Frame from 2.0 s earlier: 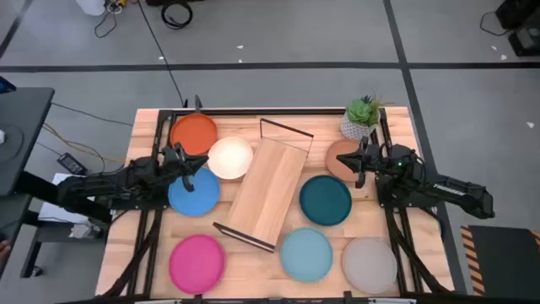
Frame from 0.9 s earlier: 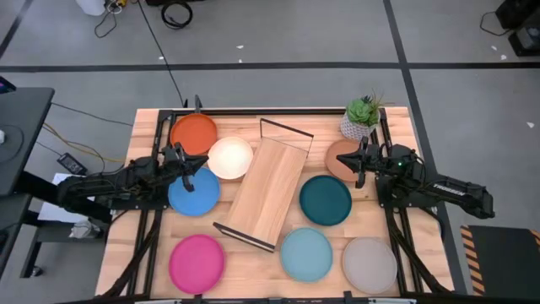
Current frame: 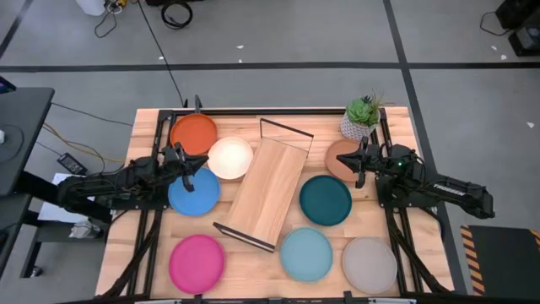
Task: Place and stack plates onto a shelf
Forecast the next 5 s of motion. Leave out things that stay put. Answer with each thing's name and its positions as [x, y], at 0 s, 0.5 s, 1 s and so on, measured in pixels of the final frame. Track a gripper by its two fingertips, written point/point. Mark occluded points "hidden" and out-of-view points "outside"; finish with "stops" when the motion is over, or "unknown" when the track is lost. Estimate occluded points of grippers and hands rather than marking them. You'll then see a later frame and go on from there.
dark teal plate: [326, 200] [326, 200] [326, 200] [326, 200] [326, 200] [326, 200] [326, 200] [326, 201] [330, 200] [317, 190] [295, 179]
robot's left gripper: [209, 157]/[209, 158] [208, 157]/[209, 157] [208, 169]/[207, 169] stops
robot's right gripper: [336, 157]/[336, 156] [338, 150]/[338, 149] [337, 154]/[337, 153] [321, 171]/[321, 170] [317, 191]/[317, 191] [327, 211]/[326, 210] [333, 229]/[332, 220] [335, 226]/[334, 222] [339, 224]/[339, 224] [332, 214]/[332, 214] [308, 202]/[308, 202]

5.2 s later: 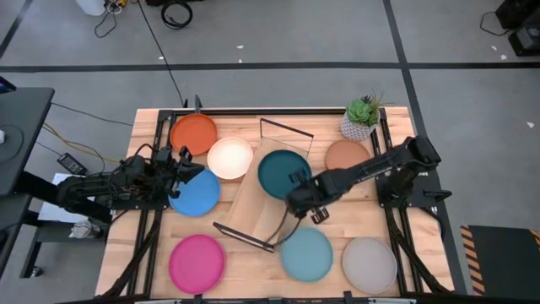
dark teal plate: [284, 175] [281, 161] [281, 156] stops
robot's left gripper: [205, 167]/[205, 167] [205, 167]/[205, 168] [207, 168]/[207, 169] [206, 161]/[206, 161] [208, 156]/[208, 156] [209, 149]/[212, 152] [198, 150]/[201, 153] [195, 151]/[199, 156] [197, 147]/[201, 152] [200, 152]/[202, 158] [200, 152]/[203, 157]
robot's right gripper: [300, 196]/[299, 196] [296, 176]/[296, 176] [294, 177]/[294, 176] [291, 178]/[289, 173] [291, 182]/[288, 172] [303, 179]/[301, 169] [301, 192]/[299, 182] stops

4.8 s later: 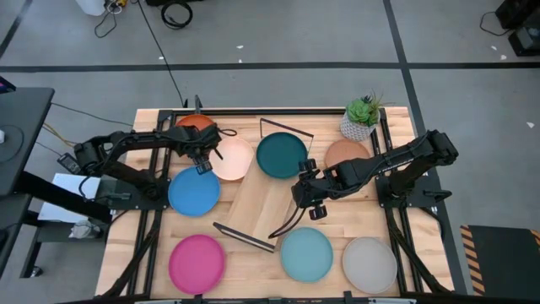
orange plate: [193, 134] [193, 134] [195, 135] [204, 141] [237, 163] [253, 160] [269, 157] [283, 154] stops
robot's left gripper: [200, 151]/[202, 156] [201, 151]/[203, 156] [200, 154]/[200, 154] [202, 159]/[202, 159] [220, 178]/[220, 179] [244, 173]/[244, 173] [258, 165]/[258, 165] [263, 159]/[259, 165] [228, 169]/[225, 176] [230, 171]/[228, 177] [225, 172]/[224, 178]
robot's right gripper: [299, 195]/[297, 185] [299, 196]/[297, 186] [299, 196]/[297, 186] [303, 192]/[301, 182] [304, 187]/[303, 177] [306, 191]/[305, 180] [306, 193]/[305, 182] [306, 193]/[305, 182] [318, 191]/[319, 182] [327, 179]/[330, 172] [334, 176]/[337, 170]

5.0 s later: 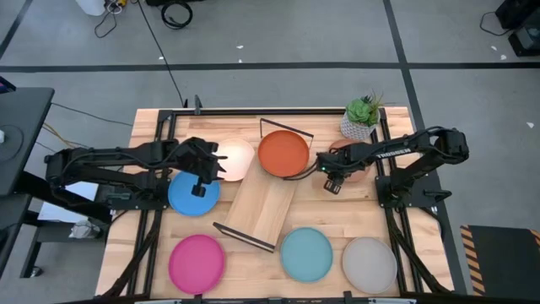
tan plate: [348, 160] [348, 161] [341, 166] [325, 171] [303, 182] [280, 194] [262, 203] stops
robot's left gripper: [225, 172]/[224, 178] [225, 172]/[224, 178] [225, 172]/[224, 178] [230, 168]/[229, 174] [230, 169]/[230, 175] [230, 163]/[230, 169] [228, 165]/[228, 170] [227, 166]/[227, 171] [226, 166]/[226, 172] [221, 165]/[222, 170] [222, 173]/[222, 179]
robot's right gripper: [334, 176]/[337, 170] [338, 178]/[338, 177] [336, 186]/[336, 186] [324, 196]/[324, 196] [310, 203]/[310, 203] [293, 213]/[293, 213] [280, 226]/[280, 226] [282, 222]/[282, 222] [283, 222]/[282, 221] [283, 218]/[281, 215] [297, 212]/[295, 207]

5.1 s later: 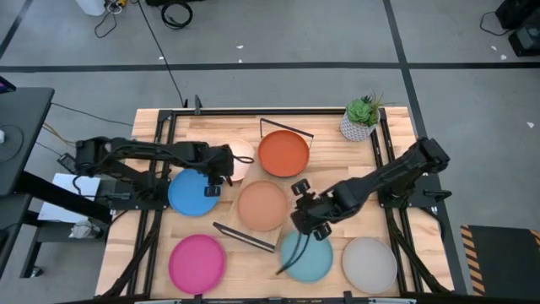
cream plate: [231, 160] [231, 160] [230, 157] [234, 169] [238, 181] [253, 193] [262, 202] [262, 207] stops
robot's left gripper: [224, 175]/[224, 180] [227, 176]/[225, 182] [226, 177]/[226, 177] [223, 174]/[223, 174] [218, 196]/[217, 196] [233, 206]/[233, 206] [241, 212]/[239, 213] [239, 215]/[238, 215] [241, 212]/[237, 215] [230, 194]/[227, 199] [203, 207]/[203, 209]

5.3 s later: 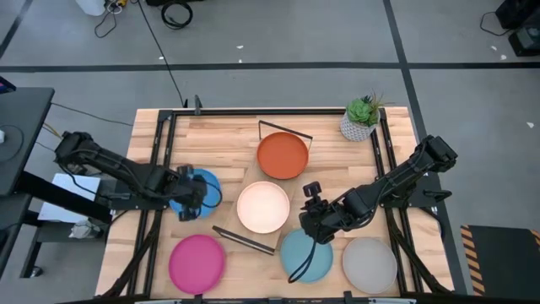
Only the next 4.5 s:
bright blue plate: [195, 194] [195, 194] [195, 194] [195, 192] [195, 190] [195, 189] [195, 189] [193, 187] [207, 177] [219, 171]
robot's left gripper: [199, 193]/[199, 196] [195, 171]/[196, 173] [192, 166]/[196, 172] [188, 158]/[192, 164] [211, 166]/[214, 170] [217, 174]/[220, 178] [217, 183]/[222, 188] [216, 187]/[221, 192] [217, 190]/[217, 190] [222, 192]/[222, 192]

